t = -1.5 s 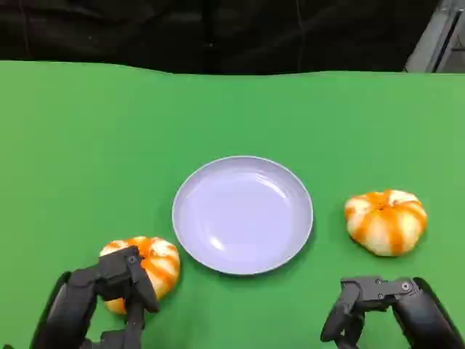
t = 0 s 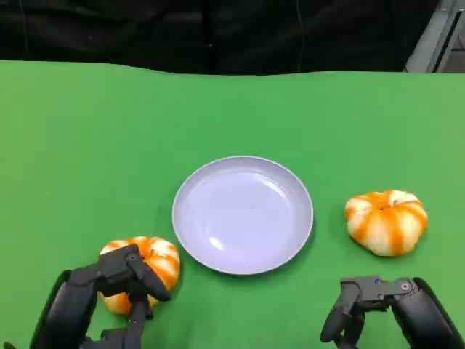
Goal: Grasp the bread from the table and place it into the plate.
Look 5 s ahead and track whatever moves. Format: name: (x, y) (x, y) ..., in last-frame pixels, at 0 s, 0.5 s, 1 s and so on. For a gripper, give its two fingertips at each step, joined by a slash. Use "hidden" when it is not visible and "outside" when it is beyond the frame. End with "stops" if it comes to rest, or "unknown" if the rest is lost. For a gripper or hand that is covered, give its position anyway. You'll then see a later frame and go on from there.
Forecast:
orange-striped bread bun: (139, 274) (139, 274) (139, 274) (139, 274) (140, 273) (142, 270) (142, 263) (145, 243) (150, 214) (203, 191) (232, 190)
left robot gripper: (141, 301)/(168, 298) (141, 301)/(169, 298) (142, 301)/(170, 297) (151, 307)/(164, 253) (160, 312)/(160, 212) (163, 302)/(169, 228) (165, 289)/(171, 239) (167, 265)/(171, 230) (169, 237)/(173, 209) (218, 217)/(226, 193) (245, 220)/(262, 185)
right robot gripper: (337, 337)/(323, 340) (337, 337)/(323, 340) (337, 337)/(323, 340) (335, 338)/(321, 340) (333, 338)/(320, 341) (333, 338)/(320, 340) (333, 337)/(320, 340) (333, 337)/(319, 340) (333, 337)/(319, 340) (330, 337)/(317, 341) (327, 341)/(313, 344)

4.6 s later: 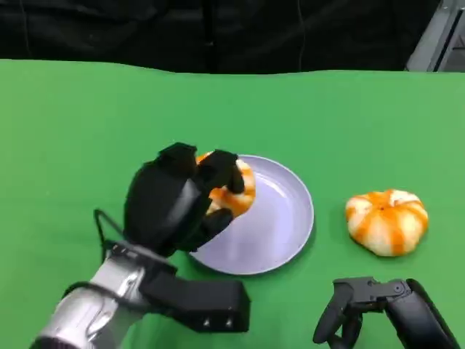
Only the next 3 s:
orange-striped bread bun: (216, 187) (236, 190) (221, 215) stops
left robot gripper: (230, 214)/(240, 190) (248, 222)/(268, 183) (228, 243)/(260, 167) (208, 258)/(225, 177) (180, 276)/(186, 209) (142, 292)/(173, 290) (145, 289)/(169, 296)

